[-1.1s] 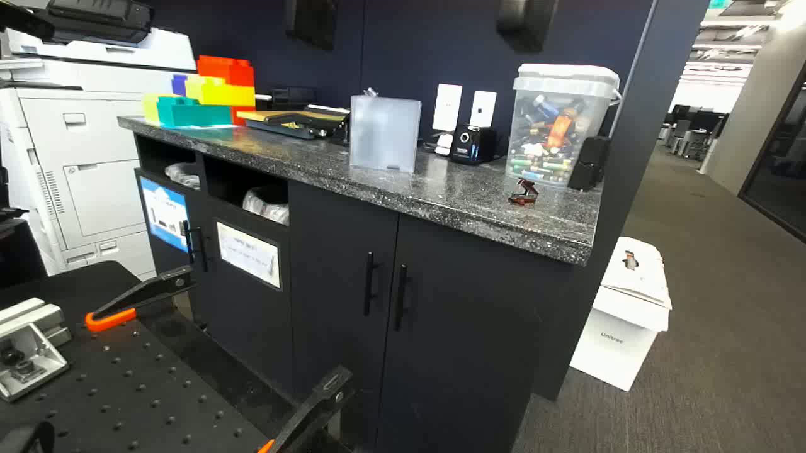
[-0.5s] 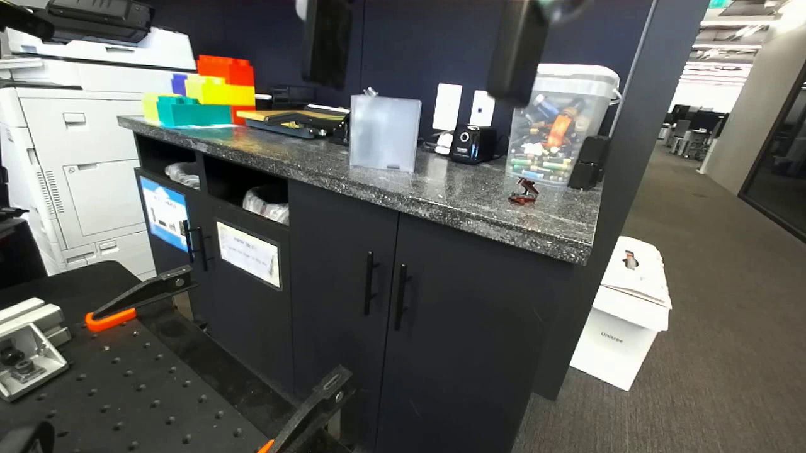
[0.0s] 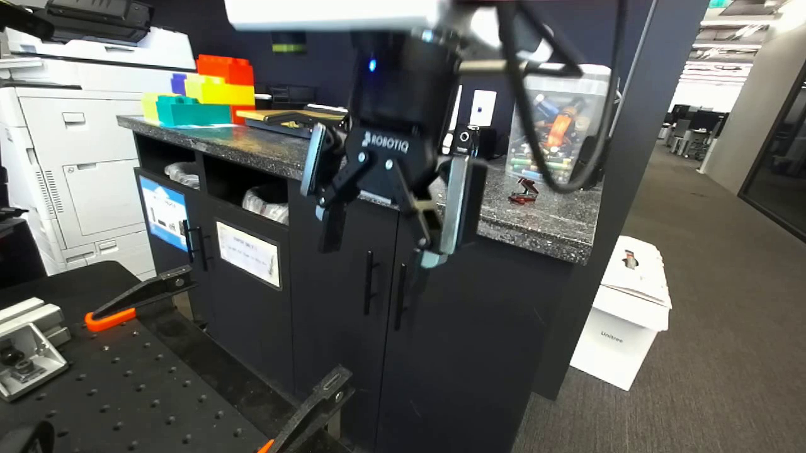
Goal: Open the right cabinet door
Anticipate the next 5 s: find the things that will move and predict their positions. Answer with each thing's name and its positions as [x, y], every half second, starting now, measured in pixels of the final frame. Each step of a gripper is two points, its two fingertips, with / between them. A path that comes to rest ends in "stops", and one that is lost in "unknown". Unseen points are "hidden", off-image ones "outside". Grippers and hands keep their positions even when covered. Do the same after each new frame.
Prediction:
black cabinet door with bar handle: [461, 345] [461, 345] [461, 345] [461, 345] [461, 345] [461, 345] [461, 345] [459, 350] [456, 359] [453, 368] [454, 379]
gripper: [415, 293]/[335, 255] [382, 332]/[337, 298] [410, 338]/[372, 310] [416, 331]/[379, 307] [414, 315]/[379, 293] [415, 302]/[382, 282] [412, 298]/[398, 289] [405, 301]/[399, 298] [394, 331]/[387, 328] [395, 353]/[388, 349] [398, 364]/[390, 361]

